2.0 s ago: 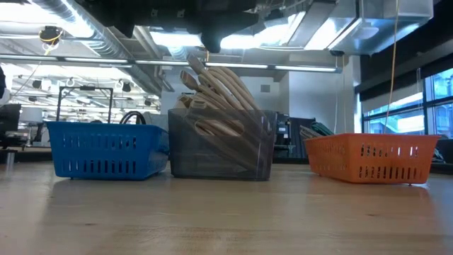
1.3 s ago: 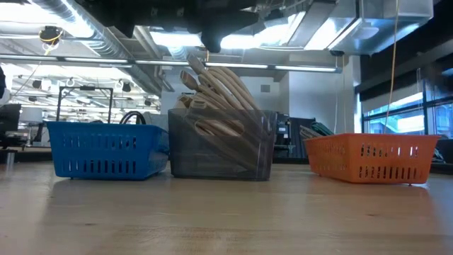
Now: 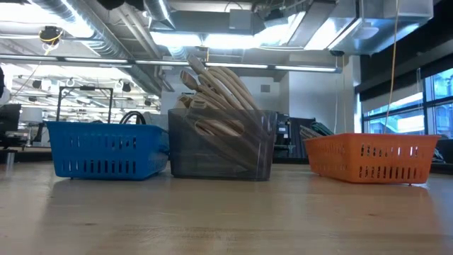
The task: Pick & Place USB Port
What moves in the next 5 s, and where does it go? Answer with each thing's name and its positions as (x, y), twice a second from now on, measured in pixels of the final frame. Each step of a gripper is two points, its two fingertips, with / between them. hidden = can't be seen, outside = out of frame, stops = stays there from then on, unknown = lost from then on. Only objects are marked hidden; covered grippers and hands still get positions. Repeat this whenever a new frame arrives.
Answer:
blue plastic basket: (108, 150) (108, 150) (108, 150) (108, 150) (99, 150) (90, 149) stops
gray translucent bin: (222, 145) (222, 145) (222, 145) (222, 145) (213, 144) (203, 144) stops
coiled beige cable: (223, 115) (223, 115) (223, 115) (223, 115) (219, 119) stops
bundled black USB cable: hidden hidden hidden (212, 44) (188, 28) (147, 33) (107, 89) (110, 132) hidden hidden hidden
looped black cable: (132, 136) (132, 136) (132, 136) (132, 136) (123, 136) (115, 135) (115, 135) hidden hidden hidden (113, 141)
robot's left gripper: outside outside outside outside (159, 61)/(160, 60) (155, 35)/(156, 33) (119, 86)/(120, 85) (107, 139)/(109, 138) (110, 139)/(119, 134) (121, 48)/(123, 32) outside
robot's right gripper: outside outside outside outside outside/(381, 6) (376, 35)/(383, 38) (377, 37)/(384, 39) (378, 37)/(385, 40) (381, 38)/(387, 41) (378, 25)/(383, 29) outside

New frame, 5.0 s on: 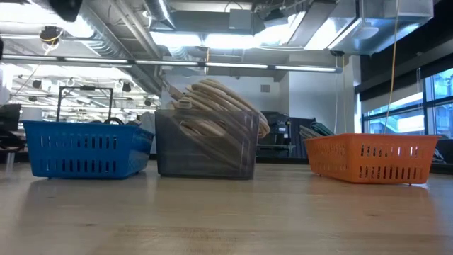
robot's left gripper: outside outside (119, 27)/(119, 27) (121, 49)/(121, 49) (129, 82)/(129, 82) stops
robot's right gripper: outside (371, 3)/(371, 3) (351, 3)/(351, 3) (371, 25)/(371, 25) (370, 57)/(370, 57) (387, 60)/(387, 60) (394, 62)/(394, 62) (405, 57)/(405, 57) (363, 53)/(361, 54) (353, 61)/(352, 63) (353, 61)/(352, 63)

